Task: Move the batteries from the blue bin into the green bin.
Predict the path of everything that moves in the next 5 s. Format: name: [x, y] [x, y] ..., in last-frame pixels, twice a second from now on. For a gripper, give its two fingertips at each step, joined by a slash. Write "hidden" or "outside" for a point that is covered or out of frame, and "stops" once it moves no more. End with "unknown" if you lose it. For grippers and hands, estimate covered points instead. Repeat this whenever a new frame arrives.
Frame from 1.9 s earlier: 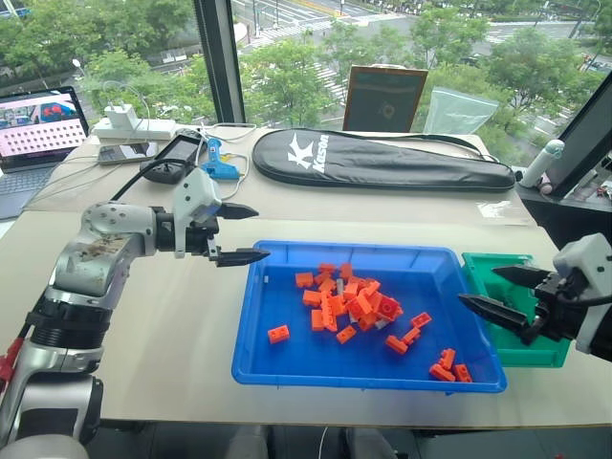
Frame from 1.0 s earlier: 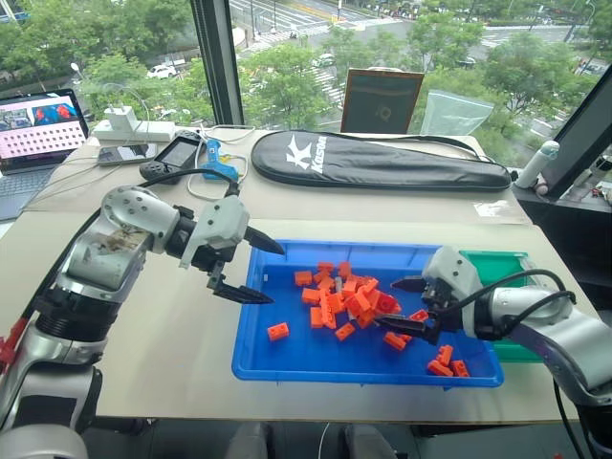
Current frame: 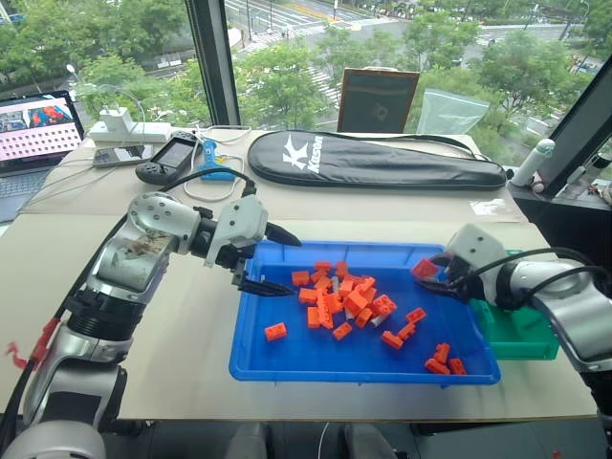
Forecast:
large orange toy brick: [357, 303] [357, 303] [357, 303] [363, 293] [364, 291] [384, 264] [422, 267] hidden hidden hidden hidden
large orange toy brick: [368, 297] [368, 297] [368, 297] [368, 298] [361, 301] [379, 277] [415, 278] hidden hidden hidden [398, 280]
large orange toy brick: [383, 307] [383, 307] [383, 307] [383, 307] [383, 307] [383, 307] [383, 307] [383, 307] [383, 307] [392, 304] [415, 296]
left gripper: [302, 245]/[295, 293] [303, 246]/[296, 293] [295, 250]/[291, 295] [294, 252]/[290, 297] [294, 254]/[289, 299] [295, 254]/[291, 298] stops
right gripper: [427, 261]/[415, 280] [380, 259]/[359, 292] [376, 269]/[351, 292] [368, 283]/[344, 308] [369, 289]/[349, 309] [391, 266]/[369, 286] [427, 266]/[404, 287] [409, 276]/[386, 298] [392, 287]/[369, 310] [388, 286]/[368, 307] [401, 272]/[383, 284]

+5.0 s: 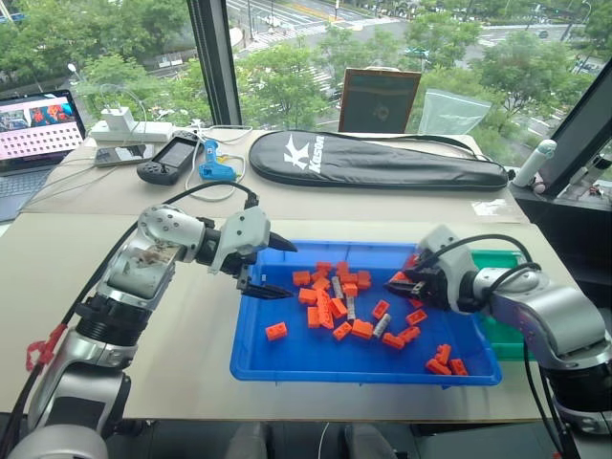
gray battery: [382, 325] [382, 325] [382, 325] [382, 325] [388, 311] [467, 283] [507, 297] [500, 317] hidden hidden hidden
small orange toy brick: [349, 289] [349, 289] [349, 289] [349, 289] [349, 289] [349, 289] [349, 289] [349, 289] [349, 289] [353, 291] [363, 285]
left gripper: [297, 251]/[294, 295] [299, 251]/[295, 295] [304, 249]/[298, 292] [307, 241]/[300, 285] [304, 240]/[299, 283] [315, 240]/[309, 283] [330, 227]/[328, 272] [314, 221]/[316, 264] [297, 225]/[300, 266] [296, 227]/[298, 268] [302, 227]/[302, 268]
right gripper: [401, 272]/[383, 284] [412, 266]/[388, 285] [384, 310]/[364, 339] [391, 308]/[369, 337] [395, 300]/[377, 320] [469, 279]/[451, 293] [524, 277]/[498, 296] [442, 266]/[420, 298] [369, 266]/[352, 299] [355, 277]/[345, 294] [358, 272]/[350, 284]

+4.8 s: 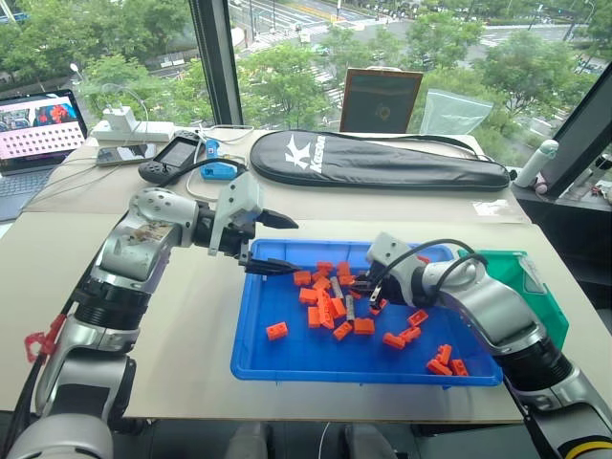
gray battery: [350, 308] [350, 308] [350, 308] [350, 307] [356, 300] [383, 273] [439, 264] [498, 282] hidden hidden [505, 305]
small orange toy brick: [356, 292] [374, 276] hidden hidden hidden hidden [380, 266] [377, 266] hidden hidden hidden
left gripper: [299, 227]/[300, 268] [305, 228]/[306, 269] [310, 229]/[310, 272] [311, 228]/[311, 270] [313, 228]/[313, 270] [317, 228]/[317, 270] [327, 220]/[327, 264] [334, 208]/[337, 253] [323, 208]/[328, 251] [314, 208]/[321, 250] [313, 208]/[320, 250]
right gripper: [354, 278]/[348, 288] [365, 262]/[354, 277] [351, 276]/[338, 298] [352, 289]/[338, 311] [358, 293]/[345, 312] [388, 269]/[379, 282] [444, 263]/[437, 272] [488, 279]/[477, 289] [407, 276]/[387, 287] [341, 275]/[317, 286] [337, 284]/[324, 288]

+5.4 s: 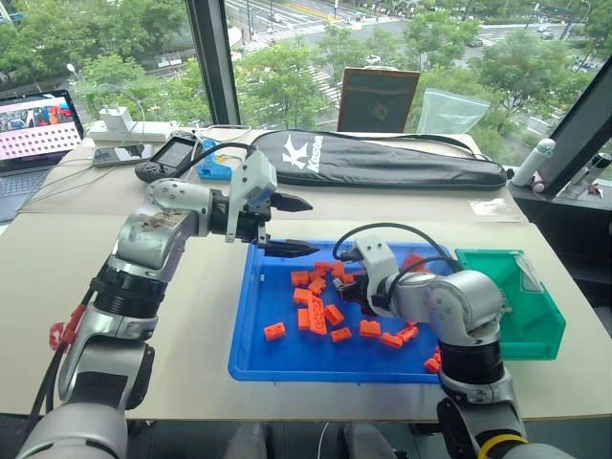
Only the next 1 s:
gray battery: [340, 289] [430, 265] [519, 242]
left gripper: [313, 208]/[320, 250] [326, 202]/[334, 244] [339, 197]/[348, 239]
right gripper: [345, 285]/[337, 291] [434, 262]/[424, 269] [523, 240]/[512, 247]

